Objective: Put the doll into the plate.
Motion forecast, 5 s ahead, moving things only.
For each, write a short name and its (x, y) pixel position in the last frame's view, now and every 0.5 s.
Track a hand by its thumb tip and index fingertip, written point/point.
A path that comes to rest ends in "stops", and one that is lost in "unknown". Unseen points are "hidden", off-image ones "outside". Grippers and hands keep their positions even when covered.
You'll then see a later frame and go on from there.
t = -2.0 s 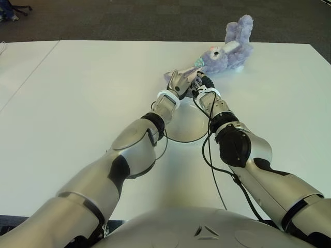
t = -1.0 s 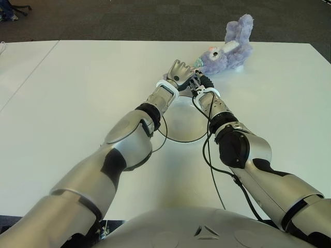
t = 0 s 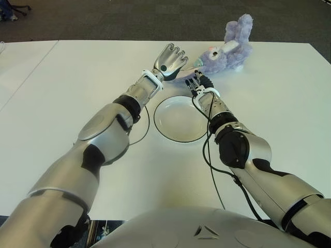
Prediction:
left robot hand: (179, 74)/(187, 59) (176, 80)/(186, 68) (177, 83)/(185, 71) (185, 86)/(194, 72) (186, 89)/(199, 67) (182, 96)/(195, 74) (180, 98)/(190, 77) (177, 100)/(185, 79) (172, 102)/(179, 80) (165, 102)/(170, 81) (158, 103)/(161, 82)
right robot hand: (196, 71)/(195, 75) (195, 72)/(194, 76) (194, 71)/(192, 76) (195, 68)/(191, 74) (198, 63)/(192, 74) (197, 61)/(192, 74) (196, 65)/(191, 74) (195, 70)/(190, 75) (194, 73)/(190, 76) stops

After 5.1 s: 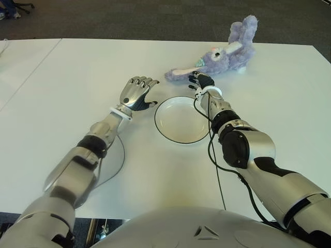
left robot hand: (157, 103)/(159, 82) (168, 90)/(164, 65) (181, 87)/(174, 63) (187, 80)/(181, 56) (189, 82)/(186, 60) (187, 87)/(188, 67) (185, 89)/(186, 70) (182, 90)/(184, 74) (182, 91)/(184, 76) (181, 92)/(186, 78) (178, 96)/(185, 77)
right robot hand: (193, 73)/(189, 76) (189, 66)/(188, 76) (186, 62)/(186, 76) (183, 62)/(184, 76) (185, 62)/(187, 75) (197, 73)/(196, 81) (216, 96)/(210, 96) (235, 119)/(225, 110) (241, 126)/(230, 115) (236, 117)/(229, 107) (234, 101)/(232, 92)

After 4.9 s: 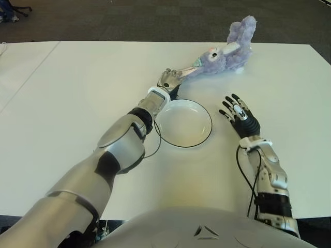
right robot hand: (235, 106)/(233, 95) (230, 82)/(229, 80) (224, 69)/(225, 74) (216, 69)/(223, 72) (212, 69)/(222, 71) (213, 69)/(222, 71) (213, 69)/(222, 71) (213, 69)/(222, 71) (211, 69)/(221, 71) (210, 71)/(220, 71) (209, 72)/(220, 71)

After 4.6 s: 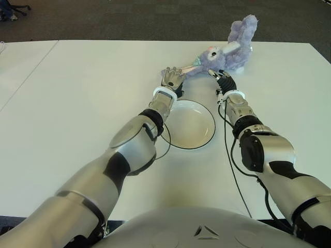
purple plush rabbit doll: (222, 56) (222, 57) (221, 57) (221, 57) (222, 58) (222, 58) (220, 59) (212, 65) (209, 69) stops
white plate with dark rim: (186, 125) (186, 125) (186, 125) (186, 125) (186, 125) (187, 125) (189, 130) (194, 141) (195, 146) stops
left robot hand: (183, 93)/(185, 75) (179, 92)/(182, 77) (176, 91)/(179, 78) (173, 90)/(176, 79) (172, 90)/(175, 79) (172, 93)/(177, 84) (172, 105)/(179, 100) (158, 114)/(171, 109) (138, 114)/(154, 109) (146, 109)/(159, 102) (159, 101)/(169, 90)
right robot hand: (209, 71)/(220, 71) (209, 72)/(219, 71) (208, 73)/(219, 71) (208, 74)/(219, 71) (209, 77)/(219, 71) (211, 83)/(218, 73) (214, 90)/(217, 78) (211, 91)/(214, 79) (210, 92)/(212, 82) (210, 91)/(212, 81) (209, 90)/(211, 80)

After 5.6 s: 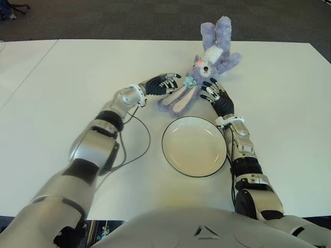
left robot hand: (173, 91)/(180, 77) (184, 91)/(184, 72) (197, 91)/(192, 69) (202, 93)/(196, 69) (196, 96)/(191, 76) (189, 98)/(185, 82) (186, 98)/(183, 82) (185, 97)/(182, 82) (185, 89)/(178, 74) (190, 84)/(180, 72) (184, 80)/(179, 69)
right robot hand: (207, 88)/(211, 79) (205, 86)/(210, 78) (203, 86)/(209, 77) (203, 86)/(209, 76) (204, 85)/(213, 76) (212, 85)/(222, 77) (222, 76)/(226, 77) (231, 63)/(225, 74) (236, 60)/(231, 72) (226, 59)/(222, 73) (218, 61)/(215, 74)

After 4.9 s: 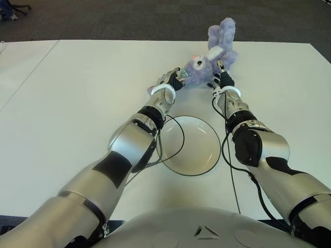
left robot hand: (185, 80)/(179, 69) (181, 81)/(179, 70) (180, 83)/(178, 71) (179, 86)/(177, 74) (179, 88)/(176, 76) stops
right robot hand: (219, 61)/(217, 75) (217, 61)/(212, 74) (221, 60)/(214, 75) (225, 60)/(218, 75) (227, 59)/(222, 76) (240, 59)/(231, 76) (241, 59)/(231, 75) (239, 58)/(231, 74) (236, 58)/(229, 74) (232, 60)/(226, 75) (230, 60)/(224, 75)

